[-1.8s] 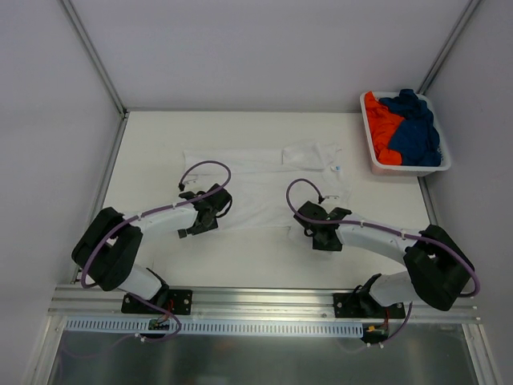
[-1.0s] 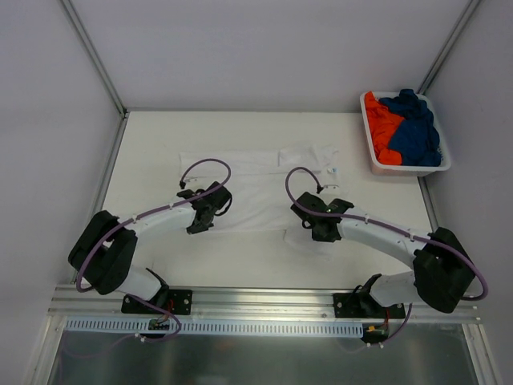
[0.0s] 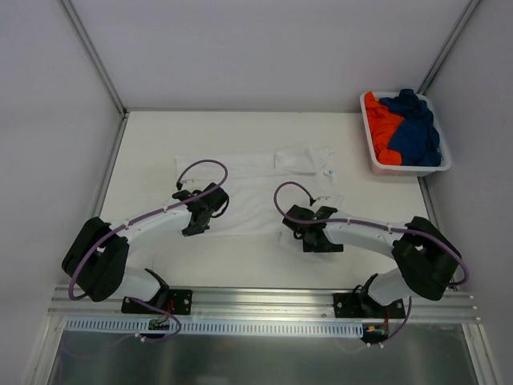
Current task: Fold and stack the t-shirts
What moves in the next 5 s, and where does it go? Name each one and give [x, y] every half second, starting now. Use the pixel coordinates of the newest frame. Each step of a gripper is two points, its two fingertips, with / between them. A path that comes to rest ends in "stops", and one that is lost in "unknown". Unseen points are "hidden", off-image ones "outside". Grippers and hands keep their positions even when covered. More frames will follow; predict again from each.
white t-shirt: [260, 197] [260, 197] [260, 196] [259, 194] [258, 192] [256, 189] [256, 183] [255, 178] stops
robot's left gripper: [190, 231]/[191, 230] [189, 231]/[191, 231] [189, 231]/[191, 231] [189, 230]/[190, 230] [190, 220]/[192, 220] [184, 210]/[186, 209] [186, 191]/[188, 190] [182, 182]/[184, 182] [177, 173]/[187, 171] [166, 164]/[184, 160] [192, 163]/[195, 162]
robot's right gripper: [316, 248]/[336, 247] [316, 248]/[321, 248] [310, 245]/[328, 248] [312, 241]/[312, 241] [321, 228]/[322, 228] [323, 207]/[323, 207] [321, 177]/[321, 177] [319, 168]/[319, 168] [321, 167]/[321, 167] [315, 159]/[333, 159] [319, 151]/[339, 152]

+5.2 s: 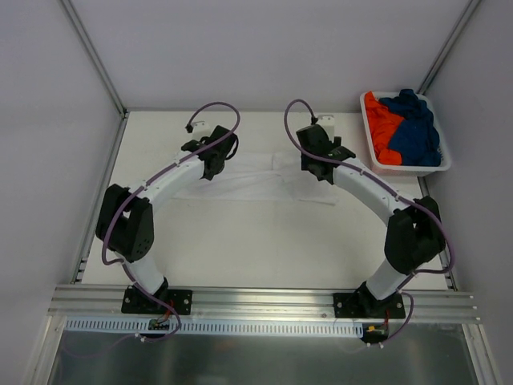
white t-shirt: [253, 177] [253, 177] [253, 179] [253, 184] [259, 189] [268, 190] [269, 186] [270, 183] stops
robot's left gripper: [196, 172]/[197, 171] [205, 184]/[205, 184] [204, 193]/[205, 193] [210, 208]/[211, 208] [233, 223]/[234, 223] [259, 241]/[260, 242] [277, 242]/[278, 242] [255, 224]/[256, 224] [223, 213]/[224, 213] [220, 210]/[220, 210] [221, 220]/[221, 220]
robot's right gripper: [313, 162]/[331, 162] [306, 177]/[308, 177] [304, 181]/[307, 181] [301, 179]/[303, 179] [303, 172]/[306, 172] [310, 163]/[313, 163] [309, 152]/[312, 152] [304, 135]/[310, 138] [289, 140]/[296, 142] [307, 130]/[307, 130] [303, 162]/[303, 162]

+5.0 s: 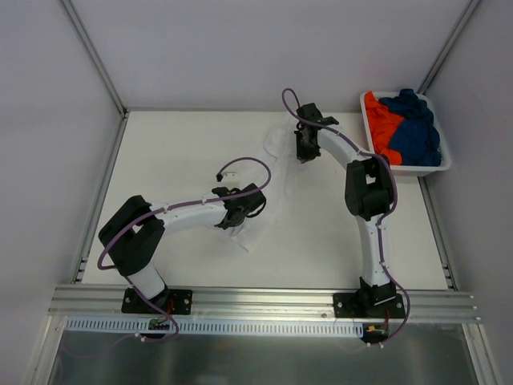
white t-shirt: [272, 180] [272, 180] [275, 181] [276, 184] [277, 188] stops
robot's left gripper: [221, 219]/[221, 219] [222, 228]/[223, 228] [229, 231]/[230, 231] [255, 243]/[256, 243] [265, 245]/[266, 245] [262, 201]/[279, 202] [242, 225]/[251, 226] [233, 232]/[242, 233] [217, 239]/[226, 240] stops
robot's right gripper: [303, 162]/[303, 162] [303, 164]/[303, 164] [297, 160]/[297, 160] [294, 159]/[294, 159] [298, 162]/[299, 162] [311, 138]/[328, 136] [294, 219]/[309, 215] [284, 237]/[298, 233] [278, 242]/[289, 238] [282, 242]/[285, 241] [286, 243]/[286, 243]

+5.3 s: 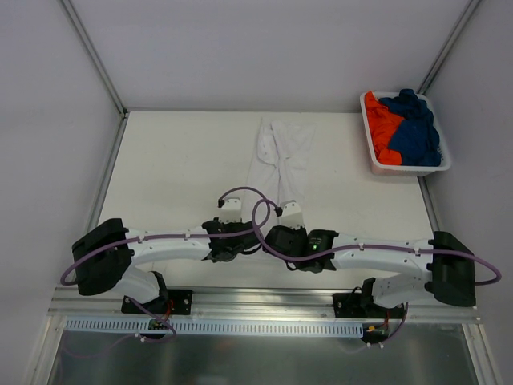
robot's left gripper: [224, 240]/[232, 240] [220, 241]/[229, 240] [220, 241]/[228, 241] [224, 242]/[232, 241] [229, 241]/[236, 240] [223, 233]/[224, 233] [215, 234]/[217, 234] [214, 234]/[216, 234] [215, 233]/[216, 232] [212, 234]/[217, 234] [203, 247]/[226, 246]
robot's right gripper: [290, 245]/[290, 245] [269, 248]/[269, 248] [259, 252]/[261, 251] [251, 257]/[264, 251] [266, 244]/[272, 240] [269, 239]/[269, 239] [264, 241]/[264, 241] [250, 248]/[250, 248] [246, 238]/[246, 238] [269, 236]/[269, 236] [284, 254]/[300, 251]

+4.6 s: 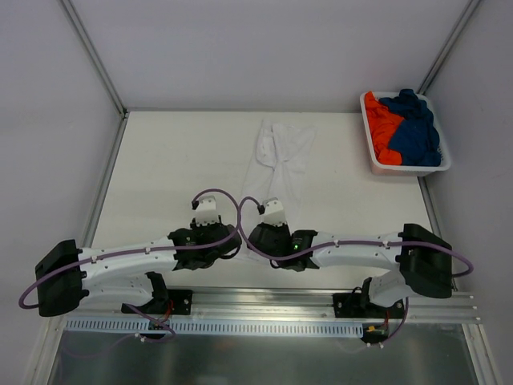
robot's left gripper: [211, 235]/[219, 234] [205, 248]/[228, 246] [215, 249]/[234, 248] [218, 247]/[237, 246] [222, 247]/[240, 246] [224, 246]/[242, 246] [224, 246]/[242, 245] [227, 247]/[243, 246] [233, 250]/[233, 250] [230, 259]/[231, 259] [231, 253]/[232, 253]
robot's right gripper: [273, 239]/[274, 238] [286, 256]/[302, 253] [285, 264]/[301, 264] [280, 262]/[296, 261] [288, 263]/[303, 263] [285, 265]/[300, 266] [277, 262]/[292, 263] [272, 260]/[286, 262] [277, 264]/[278, 264] [276, 277]/[276, 277] [285, 272]/[285, 272]

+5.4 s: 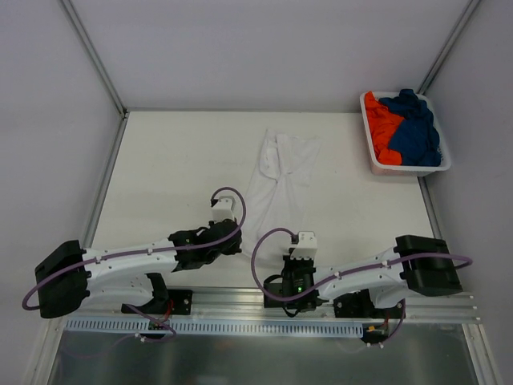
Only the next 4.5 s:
white t-shirt: [277, 197] [279, 189] [278, 183] [277, 179] [277, 178] [277, 178] [276, 179] [275, 181] [274, 184] [272, 188]
robot's left gripper: [240, 238]/[241, 238] [245, 210]/[246, 210] [261, 189]/[261, 189] [242, 179]/[268, 179] [252, 147]/[278, 146] [247, 175]/[248, 175] [240, 198]/[241, 198] [242, 205]/[243, 204] [242, 211]/[242, 211] [241, 225]/[241, 224]
robot's right gripper: [292, 257]/[292, 257] [296, 229]/[296, 229] [299, 213]/[299, 213] [296, 196]/[313, 198] [301, 172]/[319, 176] [290, 188]/[290, 188] [270, 199]/[270, 199] [265, 195]/[265, 195] [268, 186]/[268, 186] [277, 167]/[277, 167]

